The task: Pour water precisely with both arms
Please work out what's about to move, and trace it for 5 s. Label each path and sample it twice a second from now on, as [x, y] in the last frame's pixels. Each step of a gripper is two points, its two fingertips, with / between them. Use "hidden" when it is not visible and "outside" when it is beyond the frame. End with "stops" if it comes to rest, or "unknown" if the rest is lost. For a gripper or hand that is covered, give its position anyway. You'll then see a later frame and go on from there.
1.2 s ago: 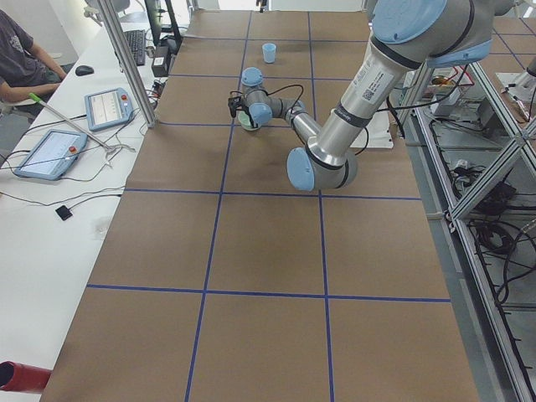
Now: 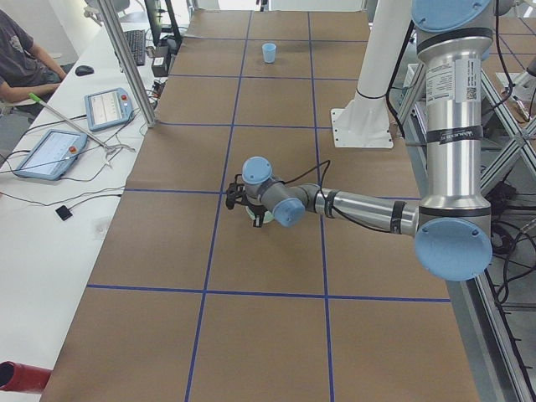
pale green bowl: [261, 212] [263, 230] stops
robot's left gripper: [261, 220]/[261, 219] [261, 242]/[261, 241] [258, 246]/[258, 240] [239, 244]/[241, 219] [223, 261]/[229, 234] [228, 259]/[233, 231] [246, 261]/[250, 233] [242, 257]/[245, 229] stops

